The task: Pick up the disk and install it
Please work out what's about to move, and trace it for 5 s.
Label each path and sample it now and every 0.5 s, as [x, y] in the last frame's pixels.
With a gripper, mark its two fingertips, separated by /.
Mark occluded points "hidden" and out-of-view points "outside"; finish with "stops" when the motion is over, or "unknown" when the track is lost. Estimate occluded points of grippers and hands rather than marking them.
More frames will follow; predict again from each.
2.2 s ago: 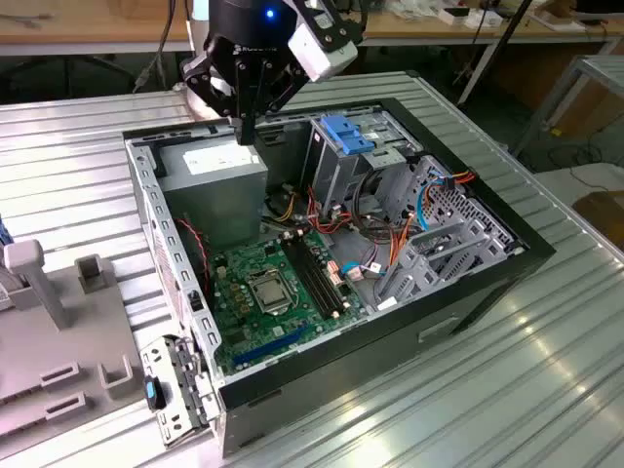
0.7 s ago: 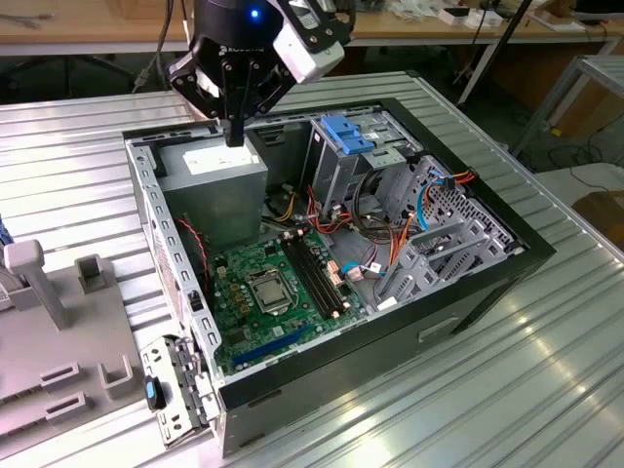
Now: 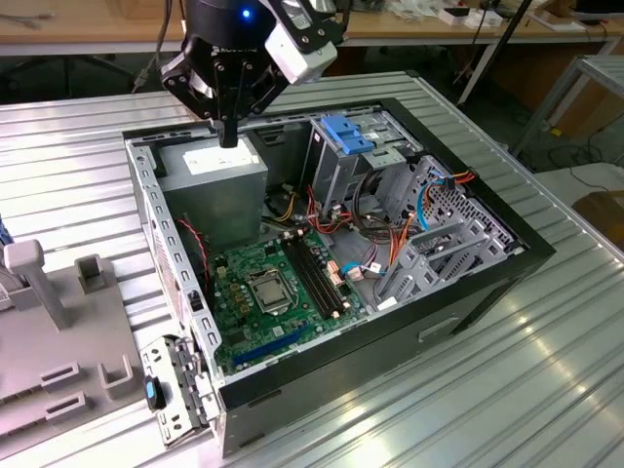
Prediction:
gripper: [233, 144]/[232, 144] [227, 145]/[227, 145] [223, 145]/[223, 145] [217, 146]/[217, 146] [213, 147]/[213, 147] [208, 148]/[208, 148] [202, 149]/[202, 149] [194, 150]/[194, 150] [188, 151]/[188, 151] [183, 152]/[182, 152] [177, 153]/[177, 153]

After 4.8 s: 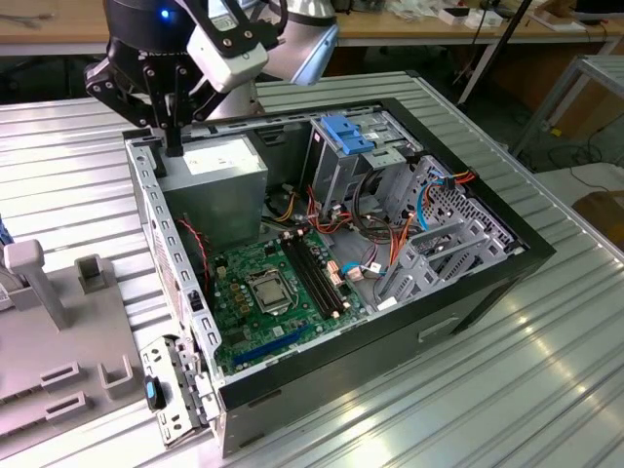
gripper: [179, 153]/[179, 153] [172, 154]/[172, 154] [166, 152]/[165, 152] [157, 143]/[156, 143] [141, 140]/[141, 140] [123, 141]/[123, 141] [112, 142]/[111, 142] [91, 144]/[90, 144] [79, 146]/[78, 146] [70, 147]/[70, 147] [66, 147]/[65, 147]

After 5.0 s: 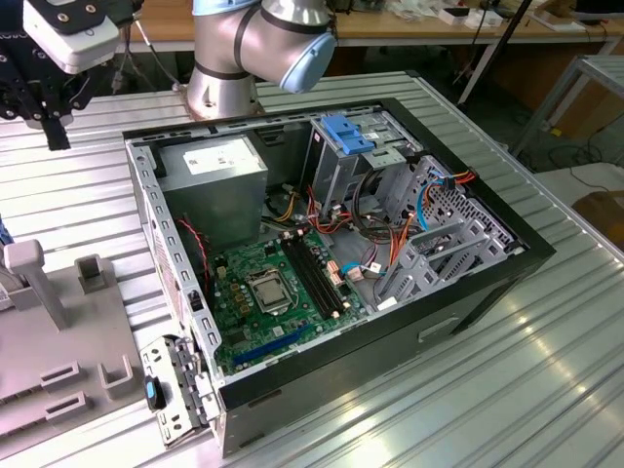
gripper: [66, 147]/[65, 147] [51, 149]/[50, 149] [42, 151]/[41, 151] [31, 152]/[31, 152] [19, 154]/[18, 154] [4, 158]/[3, 158] outside outside outside outside outside

